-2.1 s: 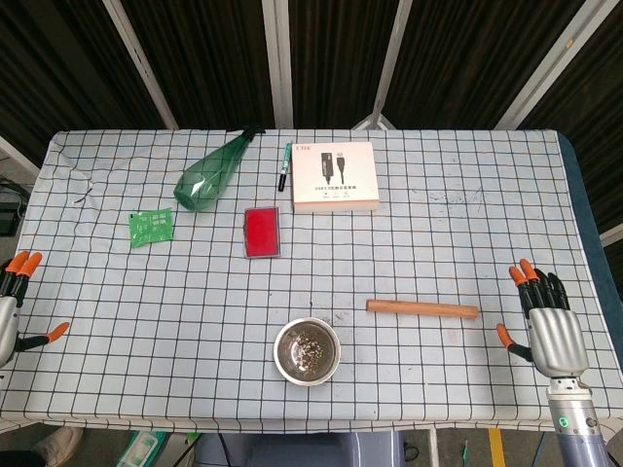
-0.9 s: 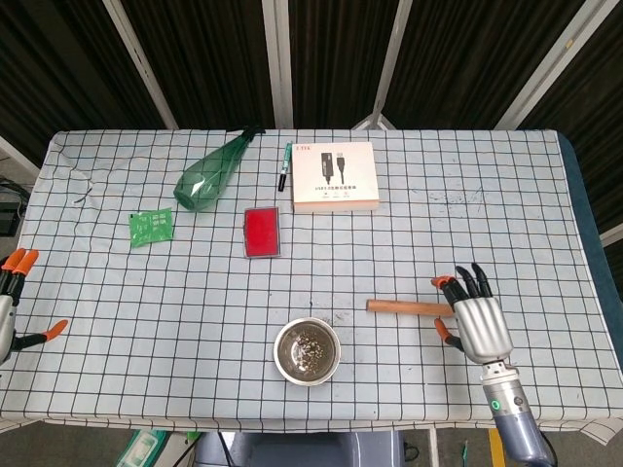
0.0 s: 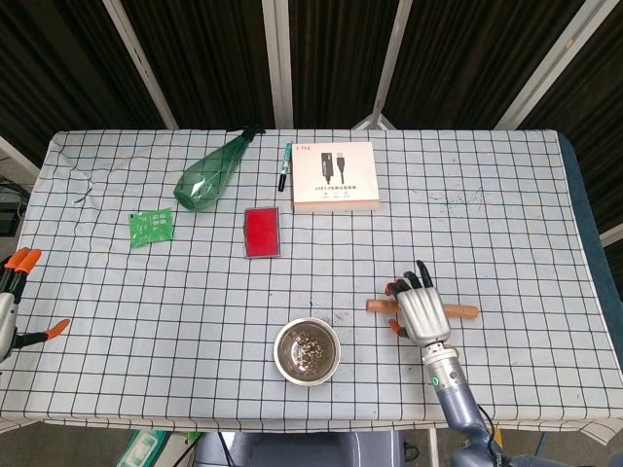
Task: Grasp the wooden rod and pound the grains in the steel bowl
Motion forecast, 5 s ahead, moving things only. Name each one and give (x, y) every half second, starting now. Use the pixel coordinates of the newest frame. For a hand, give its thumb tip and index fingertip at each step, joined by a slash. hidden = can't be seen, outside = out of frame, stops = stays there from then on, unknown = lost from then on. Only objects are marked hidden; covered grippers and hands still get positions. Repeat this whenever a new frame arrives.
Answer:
wooden rod: (422, 308) (422, 308) (422, 308) (422, 308) (422, 307) (422, 307) (412, 306) (406, 302) (397, 298) (376, 301) (346, 328)
right hand: (390, 321)/(387, 293) (385, 318)/(383, 294) (383, 313)/(382, 295) (383, 312)/(382, 296) (385, 308)/(383, 297) (385, 308)/(383, 296) (379, 304)/(378, 290) (385, 294)/(382, 278) (388, 291)/(383, 274) (377, 300)/(370, 284) (348, 330)/(338, 313)

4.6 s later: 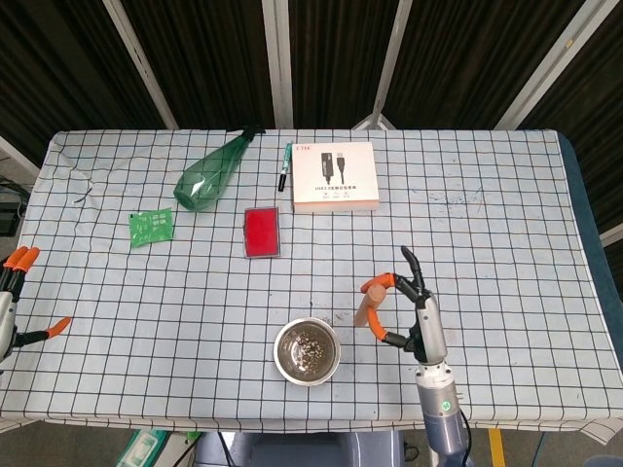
wooden rod: (369, 306) (338, 336) (327, 338) (321, 338) (321, 339) (324, 340) (329, 340) (331, 334) stops
right hand: (370, 306)/(362, 290) (340, 338)/(329, 321) (327, 340)/(317, 322) (320, 340)/(311, 323) (320, 340)/(311, 323) (325, 341)/(316, 324) (330, 341)/(321, 324) (332, 337)/(323, 319) stops

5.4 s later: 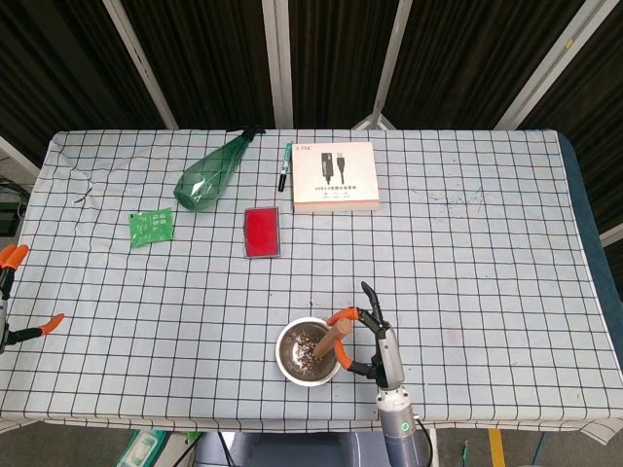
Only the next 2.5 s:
wooden rod: (333, 339) (338, 333) (365, 311) (428, 276) (460, 271) (460, 280)
right hand: (337, 339)/(327, 323) (341, 335)/(333, 319) (369, 316)/(360, 297) (426, 278)/(422, 259) (453, 270)/(451, 251) (440, 280)/(442, 245)

